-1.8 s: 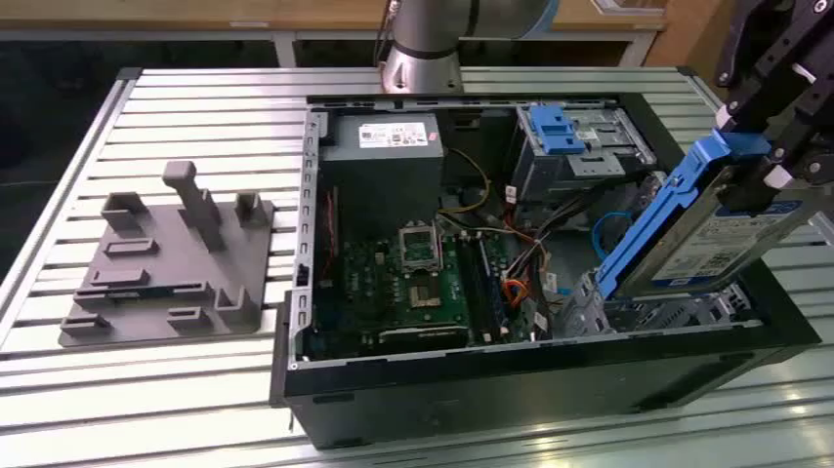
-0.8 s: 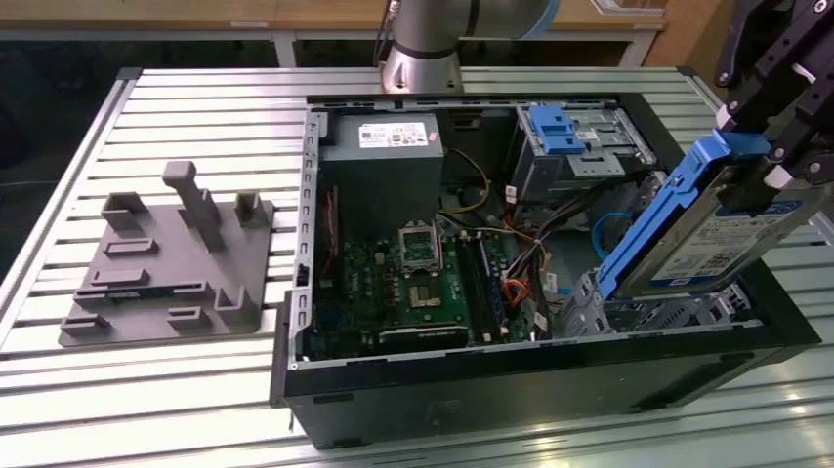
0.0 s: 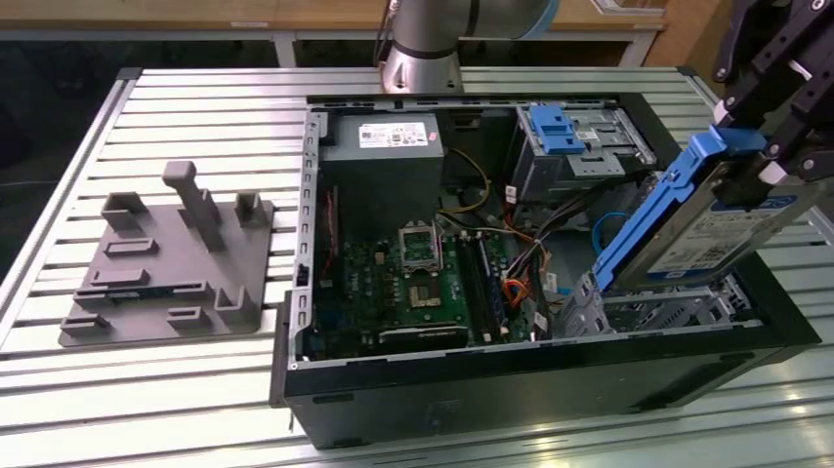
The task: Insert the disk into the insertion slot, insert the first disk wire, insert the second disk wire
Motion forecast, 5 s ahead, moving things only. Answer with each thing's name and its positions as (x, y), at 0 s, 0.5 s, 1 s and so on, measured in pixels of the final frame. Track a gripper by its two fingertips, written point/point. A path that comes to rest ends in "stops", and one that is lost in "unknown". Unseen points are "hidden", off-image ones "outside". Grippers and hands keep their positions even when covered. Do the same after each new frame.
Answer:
hard disk in blue caddy: (711, 216) (706, 207) (705, 205) (706, 200) (708, 194) (710, 194) (712, 195) stops
gripper: (704, 162)/(726, 193) (699, 154)/(720, 185) (699, 154)/(720, 185) (692, 145)/(712, 174) (700, 143)/(720, 172) (707, 144)/(726, 173) (713, 144)/(733, 173) stops

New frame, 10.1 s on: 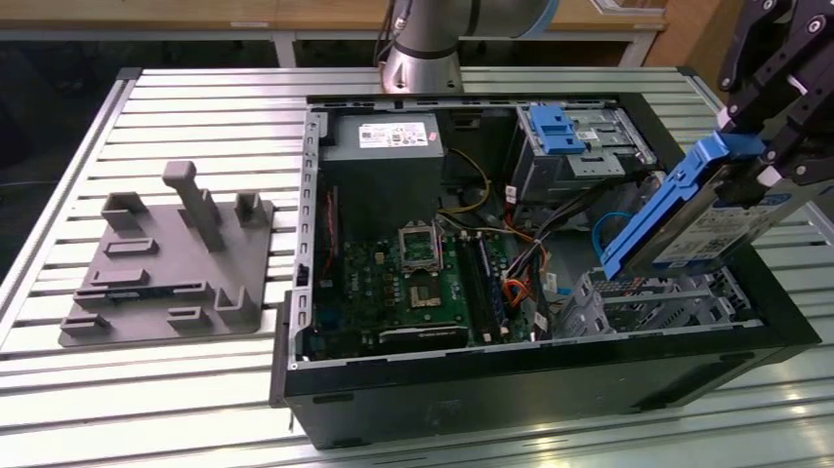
hard disk in blue caddy: (717, 209) (716, 210) (714, 212) (713, 213) (712, 215) (710, 216) (707, 219) (705, 223) (702, 227) (697, 231) (693, 236)
gripper: (707, 164)/(727, 193) (706, 166)/(726, 195) (705, 168)/(725, 197) (704, 170)/(723, 199) (702, 172)/(721, 201) (700, 175)/(719, 203) (698, 177)/(717, 206) (696, 181)/(714, 209) (693, 184)/(711, 213) (690, 189)/(707, 217) (686, 193)/(703, 222)

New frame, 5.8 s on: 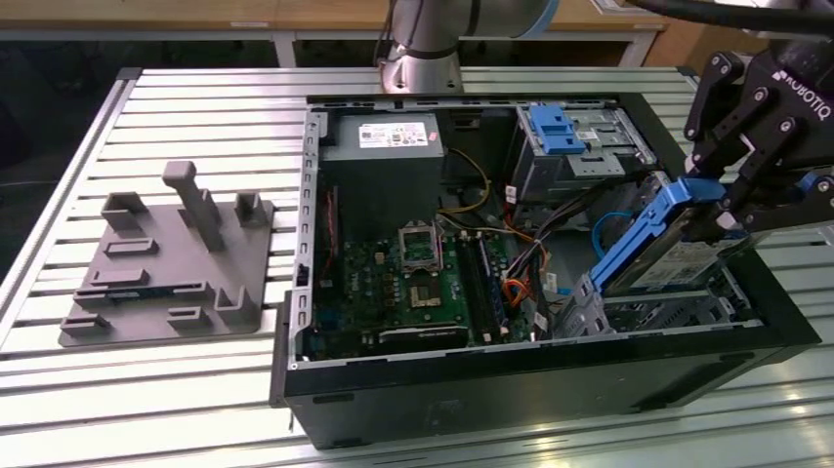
hard disk in blue caddy: (685, 243) (679, 251) (655, 277) (625, 309) stops
gripper: (678, 204)/(694, 233) (672, 212)/(687, 240) (666, 220)/(681, 248) (662, 212)/(686, 257) (662, 210)/(688, 258) (662, 210)/(688, 259) (662, 210)/(688, 259) (662, 211)/(688, 259) (664, 217)/(693, 263) (667, 224)/(700, 267) (670, 228)/(707, 268)

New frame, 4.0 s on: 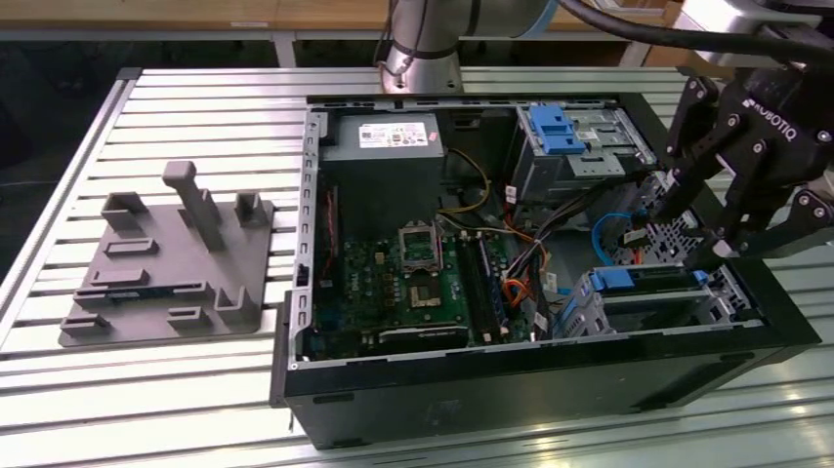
gripper: (664, 217)/(693, 263) (667, 224)/(700, 267) (670, 228)/(707, 268) (675, 231)/(715, 267) (679, 232)/(723, 264) (686, 233)/(735, 261) (695, 235)/(748, 258) (687, 226)/(737, 246) (671, 208)/(716, 224) (656, 191)/(696, 204) (653, 184)/(691, 195)

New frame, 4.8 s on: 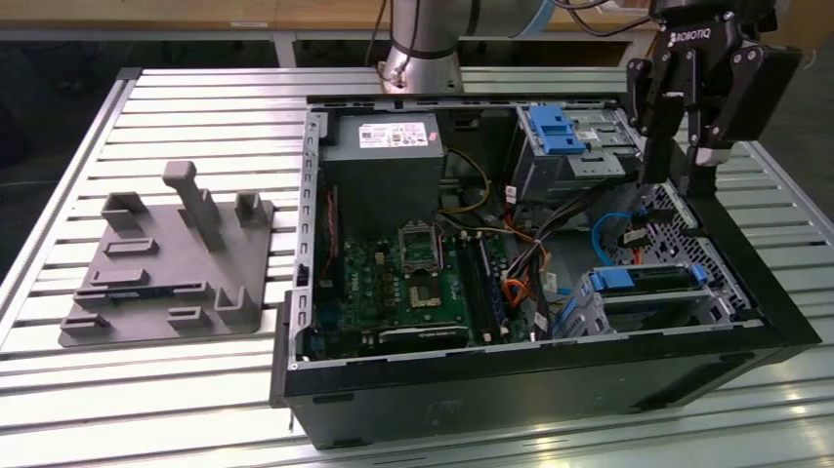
gripper: (651, 184)/(689, 196) (661, 184)/(700, 195) (677, 183)/(717, 194) (671, 178)/(707, 192) (661, 173)/(694, 186) (654, 176)/(685, 190) (654, 182)/(682, 196) (655, 188)/(683, 202) (655, 191)/(685, 204) (654, 192)/(683, 204) (656, 198)/(676, 207)

